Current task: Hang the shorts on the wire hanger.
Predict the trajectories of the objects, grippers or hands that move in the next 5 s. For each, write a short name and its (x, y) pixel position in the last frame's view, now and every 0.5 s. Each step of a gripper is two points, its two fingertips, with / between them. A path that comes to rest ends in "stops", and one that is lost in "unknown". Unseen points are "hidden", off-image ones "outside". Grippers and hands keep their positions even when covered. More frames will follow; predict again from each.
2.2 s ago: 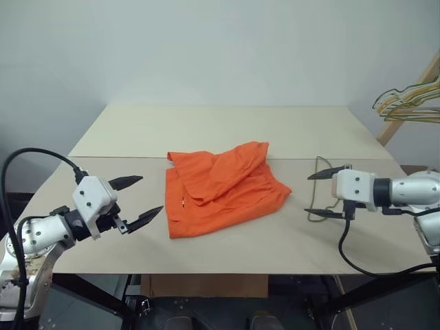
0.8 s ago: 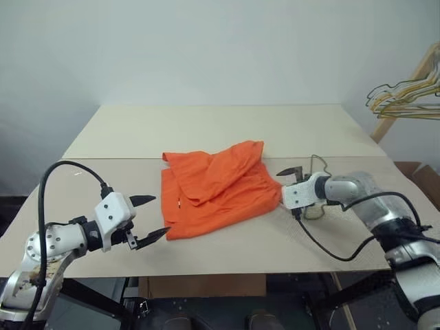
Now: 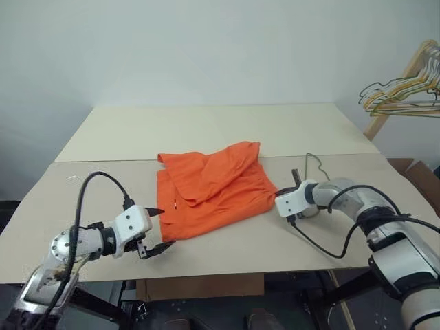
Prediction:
orange shorts: (212, 191) (210, 190) (209, 189) (207, 191) (201, 108) (197, 119) (196, 190) (197, 208) (196, 215) (193, 218) (187, 220)
green wire hanger: (318, 186) (317, 186) (316, 186) (320, 187) (320, 187) (314, 185) (313, 186) (317, 188) (315, 187) (311, 185) (305, 184)
left gripper: (165, 211)/(176, 241) (165, 217)/(172, 235) (164, 222)/(167, 225) (160, 201)/(162, 204) (114, 86)/(117, 88) (114, 123)/(116, 125) (142, 240)/(144, 244) (143, 262)/(142, 277) (154, 236)/(155, 263) (172, 204)/(179, 235) (183, 204)/(189, 237)
right gripper: (275, 193)/(277, 197) (272, 196)/(273, 198) (271, 199)/(272, 201) (266, 195)/(267, 197) (283, 89)/(285, 90) (273, 108)/(275, 109) (265, 200)/(266, 204) (280, 221)/(286, 234) (294, 205)/(305, 218) (300, 181)/(315, 185) (282, 191)/(298, 193)

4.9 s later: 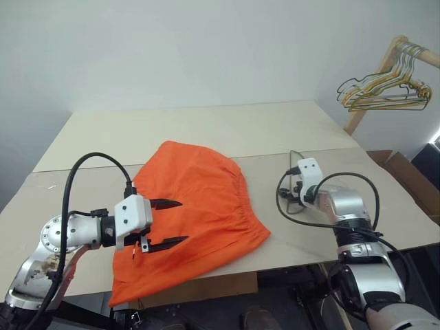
green wire hanger: (305, 184) (302, 184) (300, 184) (304, 182) (310, 182) (317, 183) (320, 186) (320, 186) (318, 185) (311, 168) (274, 123)
left gripper: (183, 204)/(189, 237) (183, 204)/(190, 236) (183, 203)/(190, 235) (185, 203)/(192, 235) (185, 203)/(192, 234) (184, 204)/(191, 234) (184, 206)/(192, 236) (184, 204)/(192, 234) (183, 208)/(191, 238) (185, 193)/(197, 220) (188, 149)/(205, 162)
right gripper: (284, 190)/(300, 192) (282, 191)/(294, 192) (285, 188)/(290, 190) (286, 185)/(293, 187) (284, 183)/(299, 187) (284, 189)/(302, 191) (302, 200)/(318, 201) (294, 197)/(311, 198) (296, 194)/(308, 195) (296, 178)/(299, 179) (266, 154)/(269, 154)

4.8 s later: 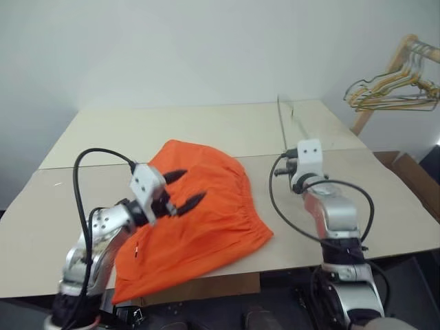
green wire hanger: (301, 143) (232, 93) (218, 101) (206, 107) (187, 111) (184, 109) (186, 110) (194, 103) (242, 119) (316, 199) (318, 214)
left gripper: (188, 171)/(206, 193) (188, 118)/(203, 114) (195, 115)/(201, 115) (191, 117)/(194, 119) (170, 124)/(174, 127) (164, 124)/(166, 126) (166, 124)/(169, 127) (180, 142)/(185, 151) (188, 181)/(197, 199) (187, 203)/(197, 230) (187, 208)/(195, 236)
right gripper: (287, 160)/(290, 160) (235, 145)/(238, 144) (227, 151)/(230, 150) (233, 157)/(234, 159) (257, 164)/(251, 175) (237, 194)/(239, 205) (221, 192)/(222, 202) (220, 188)/(220, 193) (254, 193)/(254, 196) (329, 237)/(329, 240) (333, 251)/(333, 254)

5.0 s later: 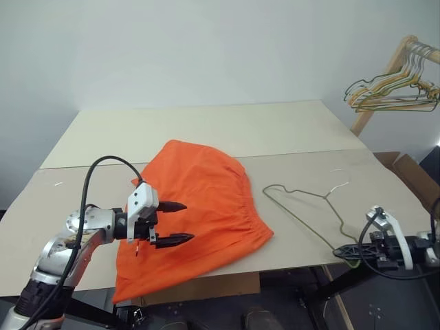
orange shorts: (192, 218) (194, 217) (194, 217) (194, 217) (193, 217) (192, 217) (192, 216) (190, 215) (186, 214) (188, 214) (190, 209)
green wire hanger: (318, 214) (307, 215) (304, 215) (304, 215) (289, 211) (274, 201) (264, 197) (258, 193) (249, 197) (250, 186) (247, 170)
left gripper: (187, 208)/(195, 236) (188, 210)/(196, 239) (189, 213)/(197, 240) (190, 214)/(199, 242) (192, 221)/(199, 250) (192, 221)/(200, 250) (194, 219)/(203, 248) (192, 219)/(203, 246) (193, 223)/(203, 251) stops
right gripper: (333, 251)/(333, 254) (323, 251)/(323, 254) (321, 251)/(321, 254) (322, 251)/(322, 254) (310, 245)/(310, 248) (293, 234)/(293, 237) (283, 230)/(283, 232) (274, 223)/(274, 225) (267, 228)/(267, 231) (263, 217)/(263, 220) (259, 205)/(259, 208)

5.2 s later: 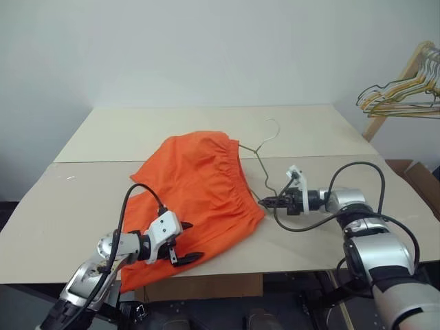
orange shorts: (191, 207) (184, 201) (180, 207) (177, 212) (174, 215) (172, 215) (170, 214) (171, 214) (175, 214) (194, 214) (208, 207)
green wire hanger: (246, 164) (241, 157) (232, 160) (222, 162) (215, 163) (210, 158) (202, 153) (203, 153) (200, 155) (194, 162) (199, 163)
left gripper: (193, 225)/(204, 254) (190, 126)/(202, 157) (186, 125)/(195, 148) (185, 144)/(189, 155) (184, 157)/(186, 160) (179, 155)/(181, 158) (172, 153)/(174, 156) (172, 154)/(174, 156) (169, 157)/(171, 160) (163, 164)/(166, 167) (169, 166)/(172, 168)
right gripper: (258, 201)/(258, 204) (258, 188)/(258, 191) (253, 187)/(254, 190) (247, 185)/(248, 188) (245, 181)/(244, 186) (250, 169)/(242, 185) (285, 196)/(274, 202) (244, 203)/(237, 206) (240, 194)/(240, 197) (259, 182)/(259, 185) (263, 163)/(263, 166)

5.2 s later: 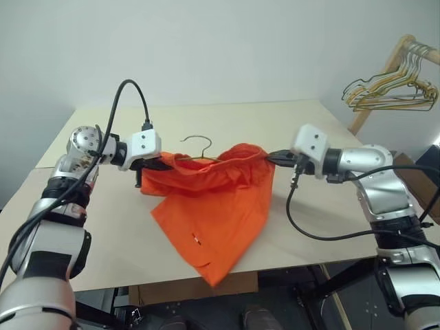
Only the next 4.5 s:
orange shorts: (214, 204) (220, 201) (227, 200) (231, 205) (234, 213) (248, 199) (269, 186) (319, 177) (358, 171) (386, 176)
green wire hanger: (201, 163) (208, 164) (214, 164) (217, 165) (220, 166) (249, 146) (290, 127) (370, 123) (421, 126) hidden
left gripper: (172, 166)/(174, 168) (178, 169)/(180, 172) (183, 172)/(185, 174) (183, 168)/(188, 175) (181, 161)/(192, 176) (181, 135)/(191, 159) (180, 111)/(195, 142) (191, 108)/(207, 139) (209, 118)/(225, 149) (219, 122)/(235, 153)
right gripper: (265, 156)/(265, 159) (252, 156)/(252, 159) (250, 157)/(249, 165) (253, 164)/(251, 173) (254, 174)/(253, 178) (278, 160)/(277, 164) (311, 148)/(311, 151) (377, 149)/(378, 152) (415, 140)/(417, 142) outside

